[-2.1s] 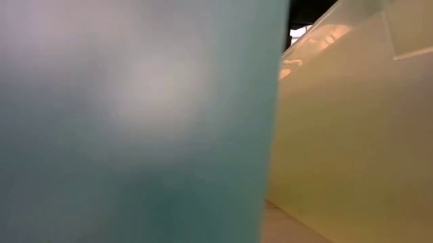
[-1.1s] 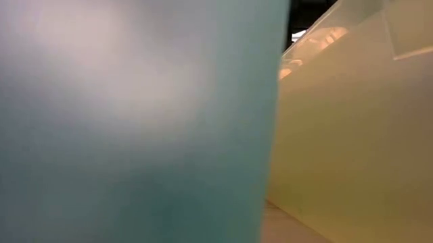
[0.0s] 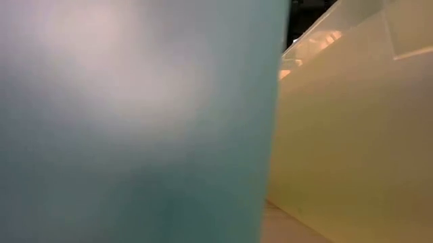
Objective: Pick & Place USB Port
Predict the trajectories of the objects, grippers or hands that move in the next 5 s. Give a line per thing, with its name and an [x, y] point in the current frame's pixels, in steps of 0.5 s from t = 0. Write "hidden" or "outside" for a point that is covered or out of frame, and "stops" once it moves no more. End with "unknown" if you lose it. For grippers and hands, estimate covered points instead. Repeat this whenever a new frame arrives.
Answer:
gray coiled cable: hidden hidden hidden hidden hidden hidden [318, 22] [330, 20] hidden hidden hidden

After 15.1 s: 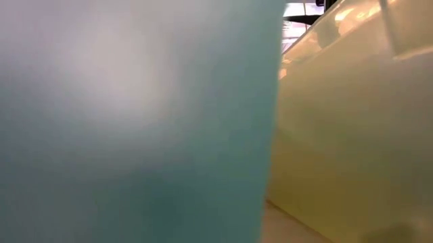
gray coiled cable: hidden hidden hidden hidden hidden hidden hidden [307, 28] [310, 31] [309, 39] [308, 46]

